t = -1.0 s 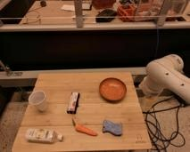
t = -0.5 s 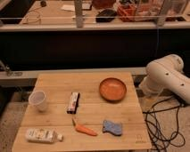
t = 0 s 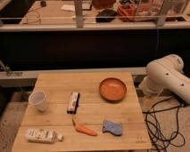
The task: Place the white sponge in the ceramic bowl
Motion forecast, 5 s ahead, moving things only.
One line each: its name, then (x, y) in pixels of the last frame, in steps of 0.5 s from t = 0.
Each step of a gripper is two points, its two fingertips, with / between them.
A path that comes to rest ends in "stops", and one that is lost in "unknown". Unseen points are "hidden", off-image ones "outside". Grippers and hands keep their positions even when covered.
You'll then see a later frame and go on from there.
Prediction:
robot's right gripper: (147, 110)/(142, 88) (147, 110)/(141, 89) (136, 121)/(125, 100) (127, 130)/(112, 112) (126, 136)/(108, 122) (125, 133)/(109, 119) (122, 130)/(112, 122) (126, 132)/(110, 118) (120, 119)/(111, 112) (126, 126)/(107, 118) (125, 127)/(105, 120)

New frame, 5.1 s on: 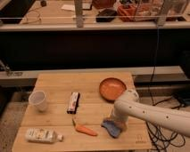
blue sponge: (112, 128) (112, 129) (114, 130) (115, 131) (115, 127) (114, 117) (113, 106) (108, 94) (107, 92) (107, 92) (111, 91)
robot's right gripper: (126, 128)/(106, 120) (125, 128)/(111, 123) (120, 126)/(115, 124) (121, 126)/(116, 124) (122, 125)/(115, 122) (122, 121)/(112, 117) (118, 104)/(112, 102) (112, 90)/(110, 89) (116, 91)/(108, 89) (120, 90)/(103, 85) (121, 90)/(103, 85)

